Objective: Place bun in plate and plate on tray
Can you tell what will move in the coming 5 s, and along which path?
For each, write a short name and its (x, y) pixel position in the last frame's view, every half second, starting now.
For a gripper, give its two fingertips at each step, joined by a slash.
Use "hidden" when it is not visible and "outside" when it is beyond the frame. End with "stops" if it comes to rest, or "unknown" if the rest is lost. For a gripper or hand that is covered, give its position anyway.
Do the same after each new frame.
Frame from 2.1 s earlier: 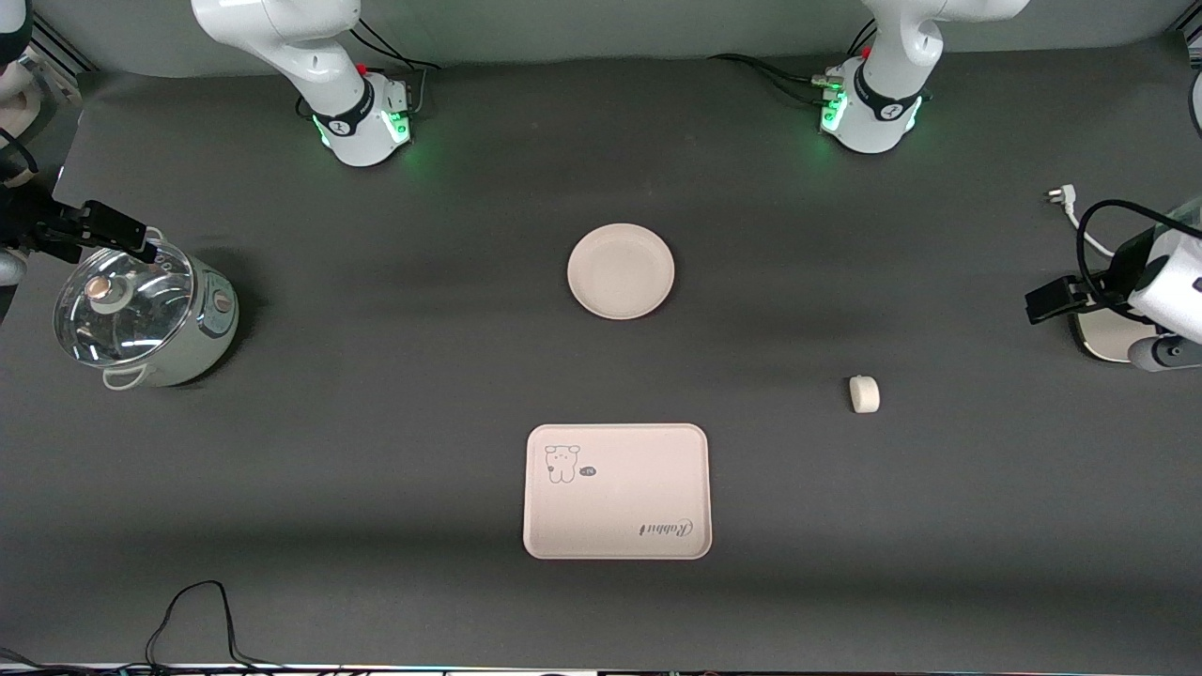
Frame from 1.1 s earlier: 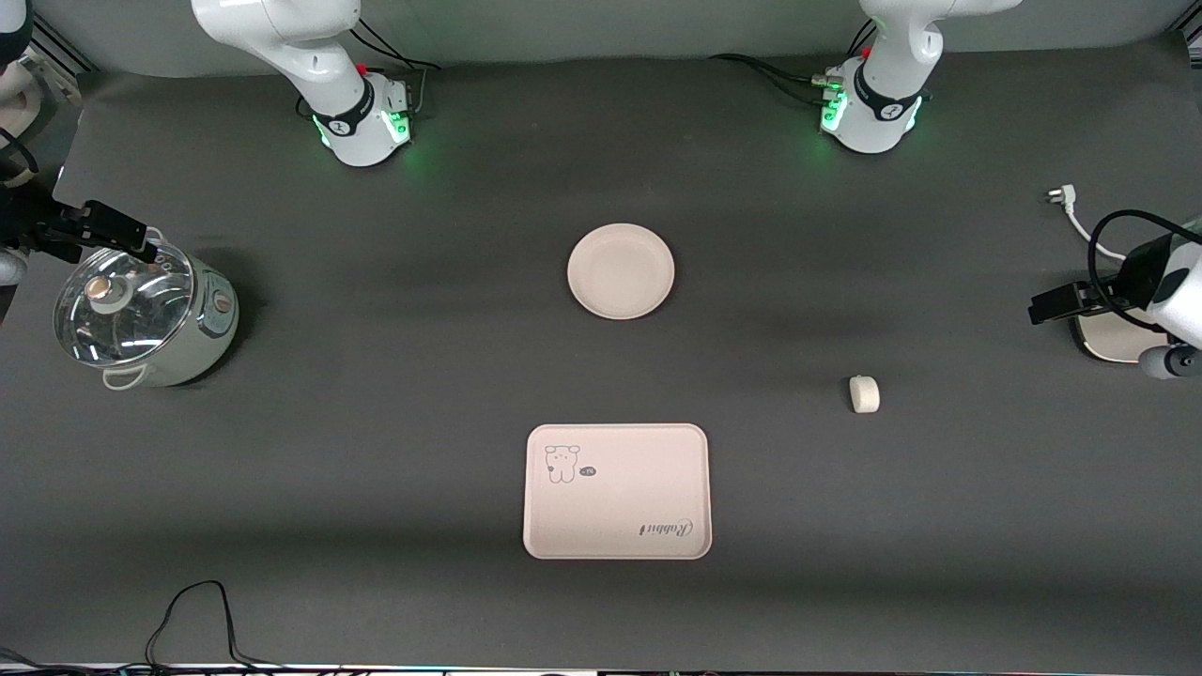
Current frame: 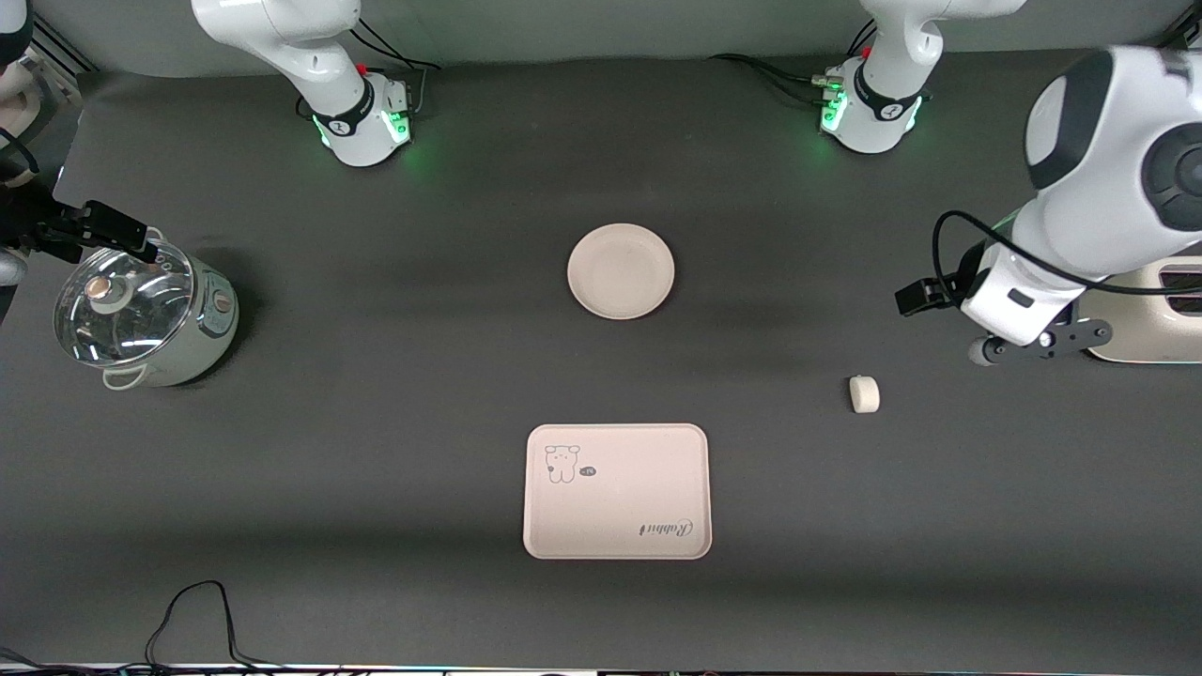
small white bun: (864, 394) (864, 394) (864, 394) (864, 394) (874, 394) (921, 305) (848, 218) hidden hidden hidden hidden
robot's left gripper: (907, 309)/(975, 296) (879, 341)/(935, 333) (847, 376)/(896, 369) (845, 392)/(885, 387) (863, 393)/(870, 392) (911, 310)/(922, 309) (855, 197)/(867, 195) (666, 204)/(676, 202) (619, 227)/(628, 225) (614, 248)/(624, 246) (602, 258)/(643, 246)

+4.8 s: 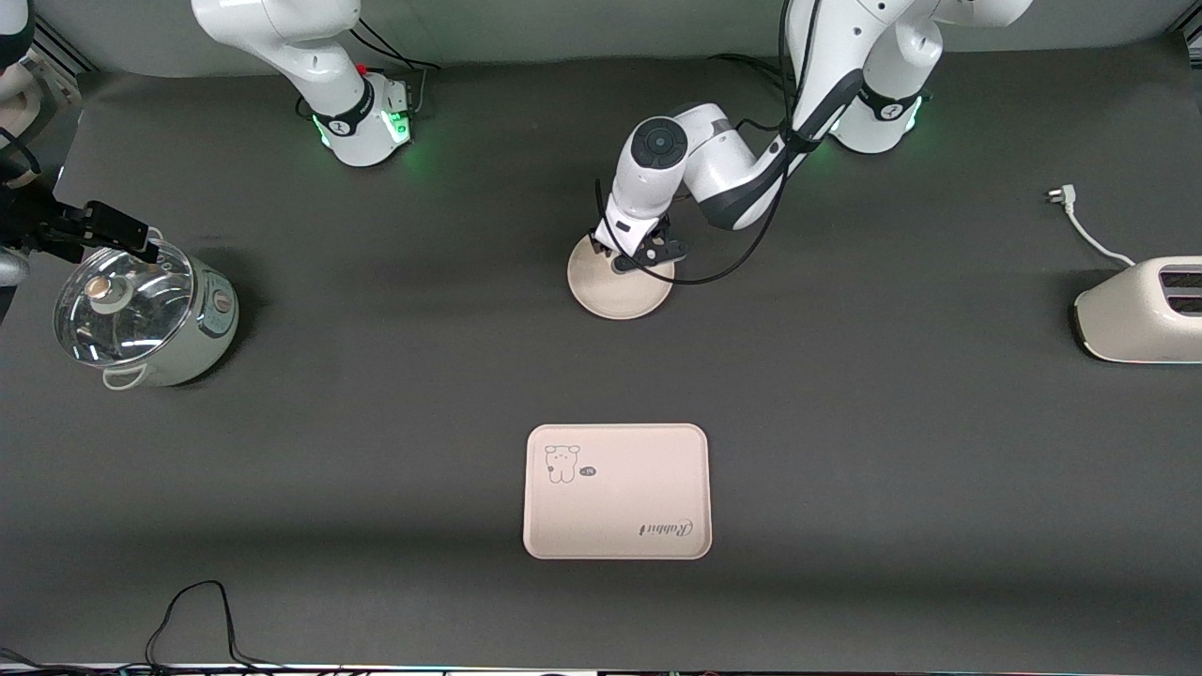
robot's left gripper: (606, 251)/(632, 244) (621, 278)/(667, 262) (783, 335)/(840, 314) (984, 336)/(1049, 314) (1000, 323)/(1071, 301) (1025, 319)/(1095, 298) (1016, 315)/(1086, 297) stops
robot's right gripper: (84, 256)/(153, 257) (85, 256)/(154, 257) (147, 250)/(217, 249) (339, 178)/(409, 177) (453, 140)/(520, 130) (501, 199)/(558, 192) (527, 248)/(577, 243) (541, 278)/(585, 275) (547, 277)/(585, 276) (562, 279)/(575, 278) (569, 279)/(571, 278)

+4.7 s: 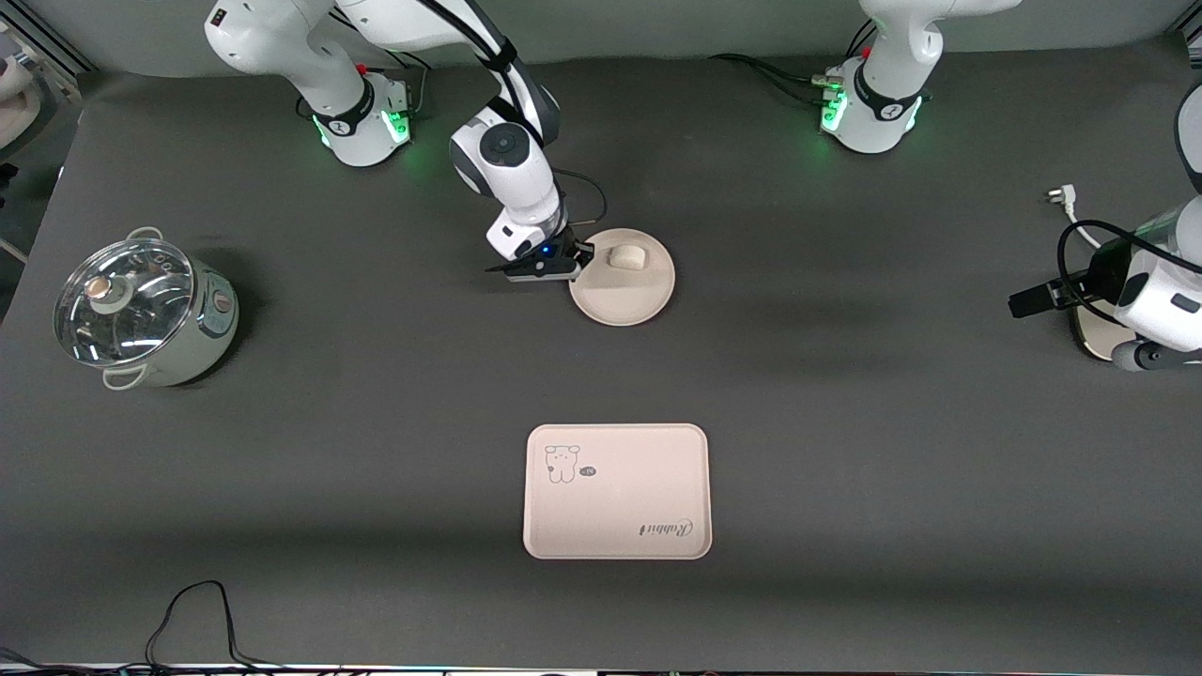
small white bun: (627, 257) (627, 265) (627, 272) (629, 295) (640, 405) (638, 456) stops
round beige plate: (622, 276) (620, 285) (619, 293) (619, 318) (629, 431) (627, 482) stops
robot's right gripper: (569, 279)/(571, 278) (566, 277)/(568, 277) (551, 266)/(554, 266) (558, 315)/(560, 315) (562, 424)/(564, 424) (565, 477)/(567, 477) (564, 481)/(568, 481) (547, 476)/(585, 480) (461, 421)/(519, 428) (252, 309)/(317, 306) (120, 298)/(189, 292)

